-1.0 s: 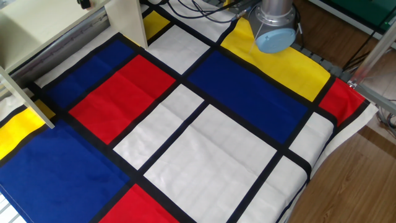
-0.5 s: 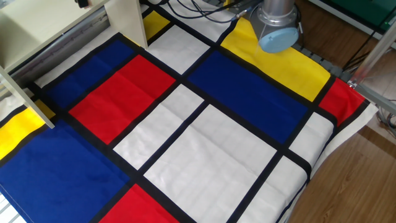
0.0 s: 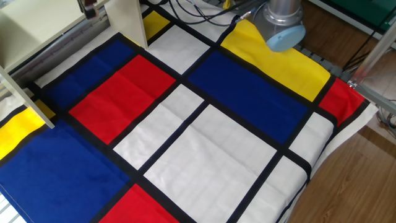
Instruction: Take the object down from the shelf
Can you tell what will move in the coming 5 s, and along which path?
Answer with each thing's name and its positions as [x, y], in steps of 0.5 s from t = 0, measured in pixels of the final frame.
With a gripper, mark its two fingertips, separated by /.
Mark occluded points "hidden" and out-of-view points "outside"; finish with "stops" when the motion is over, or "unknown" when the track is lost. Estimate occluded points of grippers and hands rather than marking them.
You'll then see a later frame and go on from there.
black robot gripper: [92, 17]/[84, 10] [105, 34]/[95, 26] [113, 49]/[102, 40] [114, 56]/[103, 46] [117, 42]/[106, 33] [119, 28]/[110, 20] [117, 28]/[107, 21] [122, 24]/[111, 17] [121, 27]/[111, 20] [121, 68]/[112, 61] [122, 109]/[113, 103]

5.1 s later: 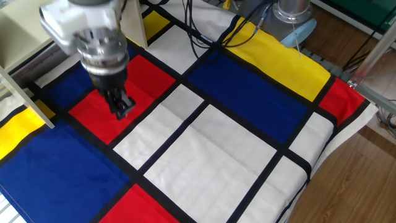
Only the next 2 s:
black robot gripper: [122, 118]/[113, 111] [121, 125]/[113, 119] [120, 125]/[114, 120] [121, 121]/[117, 118] [122, 120]/[119, 117]

